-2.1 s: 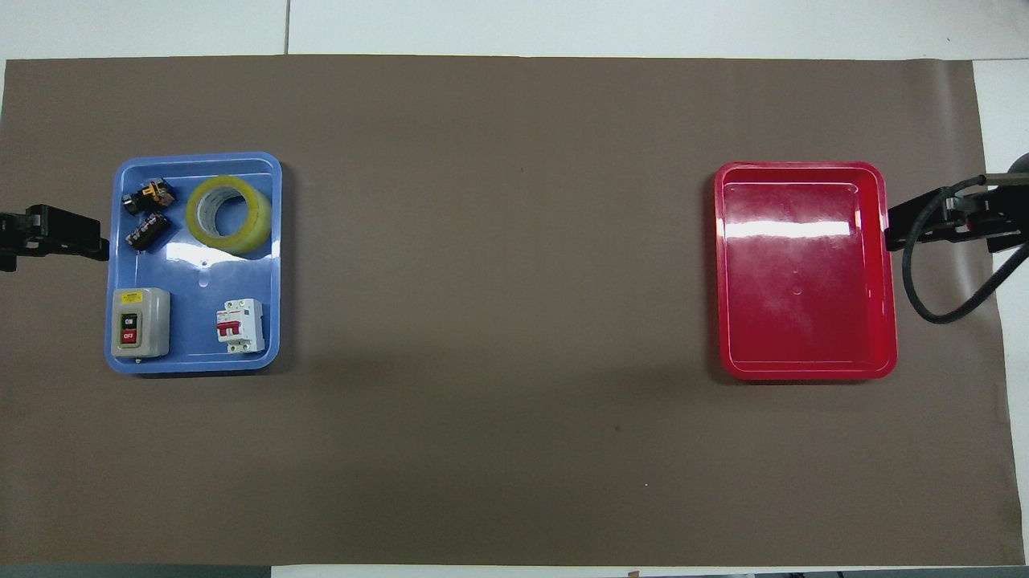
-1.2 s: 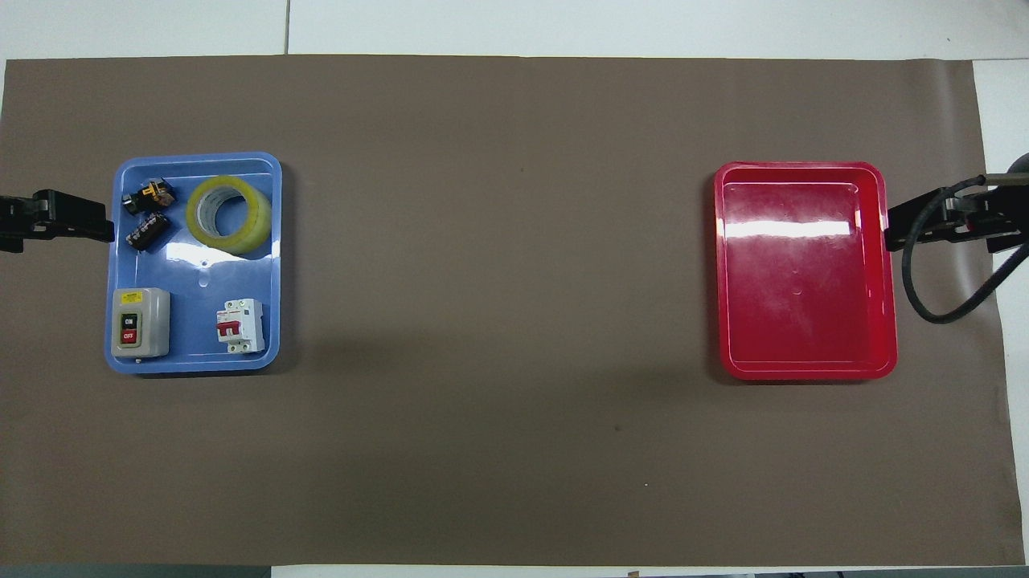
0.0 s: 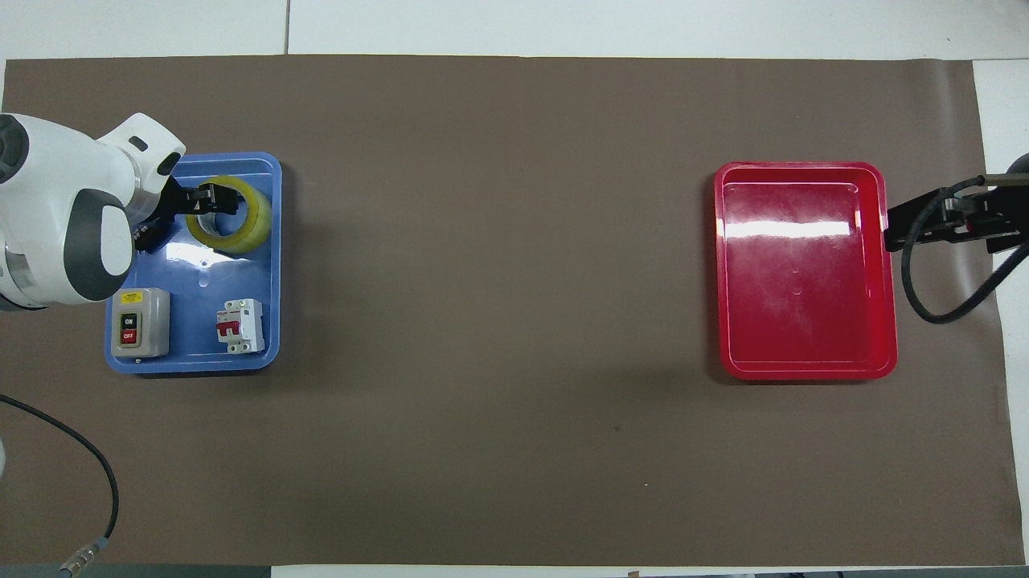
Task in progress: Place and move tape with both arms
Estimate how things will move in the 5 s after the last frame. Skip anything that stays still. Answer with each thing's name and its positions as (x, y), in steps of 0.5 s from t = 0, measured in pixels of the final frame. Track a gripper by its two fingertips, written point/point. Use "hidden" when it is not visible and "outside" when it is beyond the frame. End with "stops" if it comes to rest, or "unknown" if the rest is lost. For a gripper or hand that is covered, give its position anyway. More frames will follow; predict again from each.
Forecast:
yellow tape roll: (228, 214) (228, 214) (230, 206) (262, 201) (394, 233) (508, 276) stops
robot's left gripper: (224, 200)/(166, 208) (225, 207)/(174, 215) (203, 205)/(190, 208) (229, 199)/(215, 201) (414, 242)/(401, 246) (484, 273)/(472, 277) (493, 274)/(475, 280) (455, 234)/(396, 257) (304, 232)/(233, 247) (153, 228)/(74, 240) (110, 237)/(25, 249)
robot's right gripper: (991, 240)/(894, 239) (991, 240)/(894, 239) (991, 241)/(893, 240) (990, 241)/(893, 240) (991, 241)/(893, 240) (991, 241)/(894, 240) (997, 241)/(899, 239) (985, 234)/(890, 232) (804, 231)/(720, 233) (636, 242)/(566, 240) (575, 257)/(515, 257)

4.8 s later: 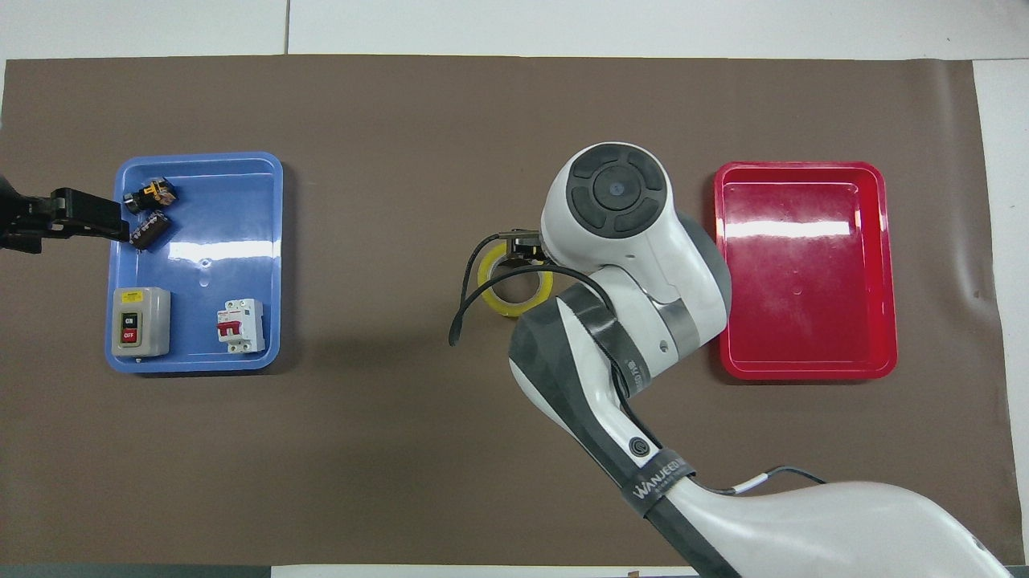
yellow tape roll: (514, 279) (514, 279) (514, 279) (515, 279) (518, 278) (539, 248) (722, 190) (799, 231) (810, 260) (805, 272) (802, 273)
robot's right gripper: (597, 253)/(532, 252) (570, 269)/(513, 272) (572, 274)/(517, 283) (567, 269)/(521, 276) (556, 271)/(536, 274) (575, 246)/(562, 247) (761, 191)/(745, 191) (844, 221)/(830, 223) (841, 256)/(828, 259) (835, 266)/(822, 268) (833, 265)/(820, 267)

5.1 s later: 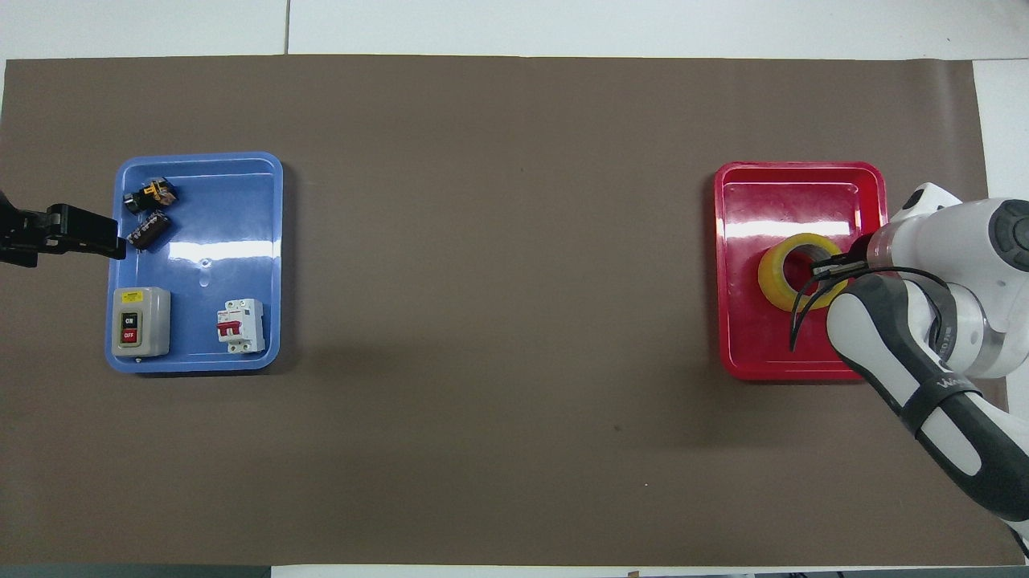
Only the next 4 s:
robot's right gripper: (832, 266)/(819, 268) (838, 263)/(810, 269) (880, 211)/(813, 217) (893, 196)/(814, 191) (983, 220)/(886, 218) (994, 228)/(895, 227) (1018, 228)/(916, 232) stops

